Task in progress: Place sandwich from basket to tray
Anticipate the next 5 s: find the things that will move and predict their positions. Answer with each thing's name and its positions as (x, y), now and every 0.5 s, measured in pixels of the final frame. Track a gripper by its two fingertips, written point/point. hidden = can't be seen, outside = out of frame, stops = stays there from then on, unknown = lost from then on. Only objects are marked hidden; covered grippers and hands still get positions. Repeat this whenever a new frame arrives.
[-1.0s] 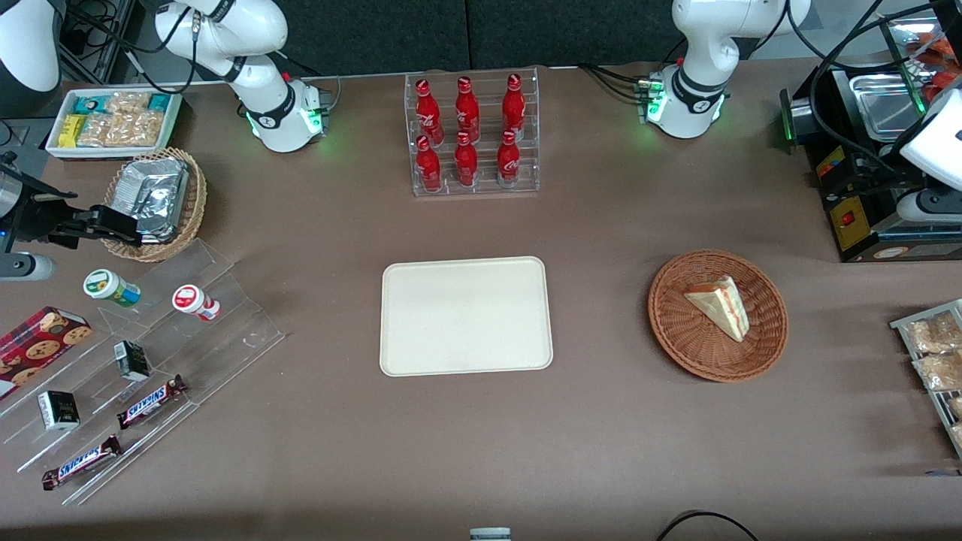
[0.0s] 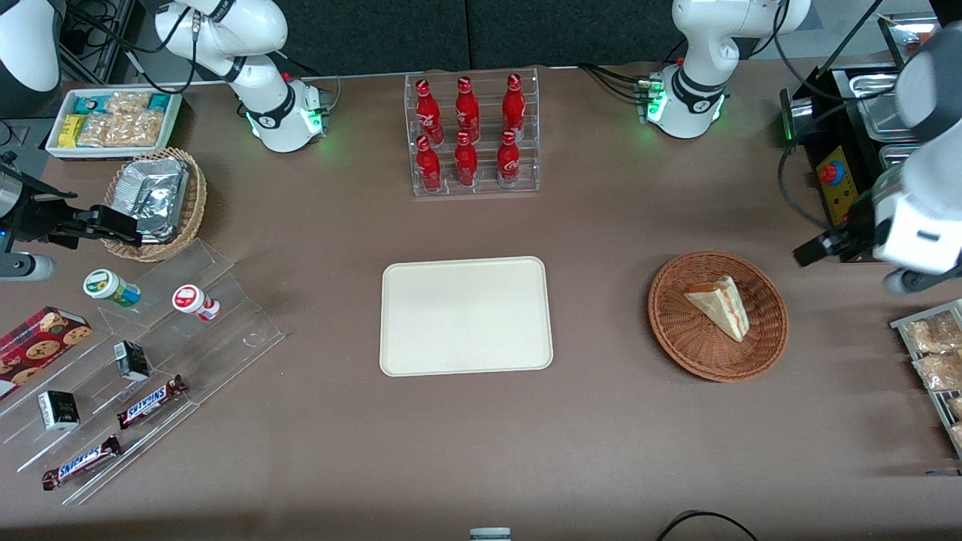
wrapped triangular sandwich: (720, 307) (720, 307) (720, 307) (720, 307) (711, 306) (668, 304) (626, 302) (576, 301) (519, 304) (474, 305) (472, 307)
gripper: (799, 261)/(850, 237) (745, 284)/(785, 262) (732, 309)/(766, 285) (717, 318)/(747, 293) (712, 308)/(730, 294) (730, 298)/(742, 289) (649, 290)/(658, 286) (556, 284)/(564, 283) (493, 298)/(501, 298) (471, 292)/(478, 292) (470, 297)/(477, 297)

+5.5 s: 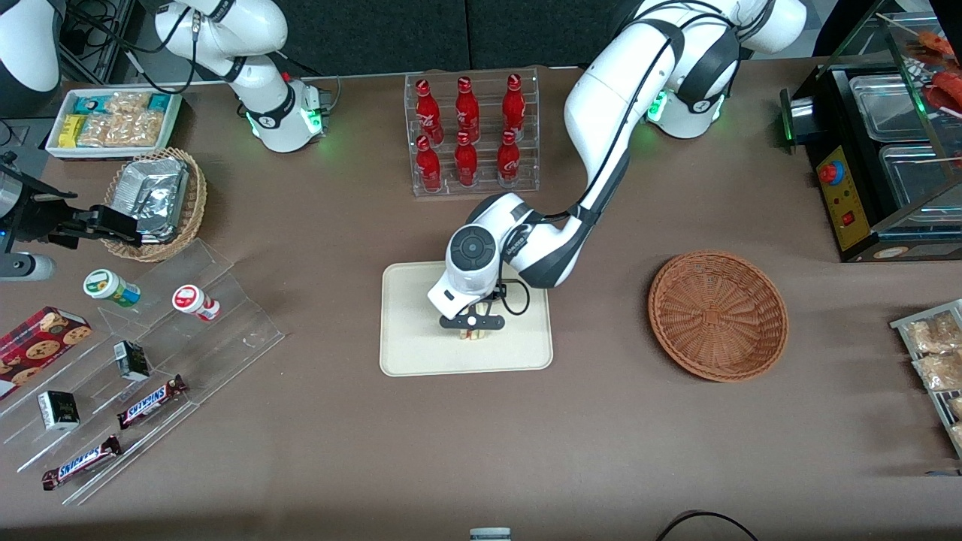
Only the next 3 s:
gripper: (467, 300)/(480, 300) (468, 307)/(509, 306) (535, 310)/(581, 306) (627, 292)/(674, 293) (735, 270)/(786, 273) (773, 258)/(827, 260) (807, 239)/(868, 241)

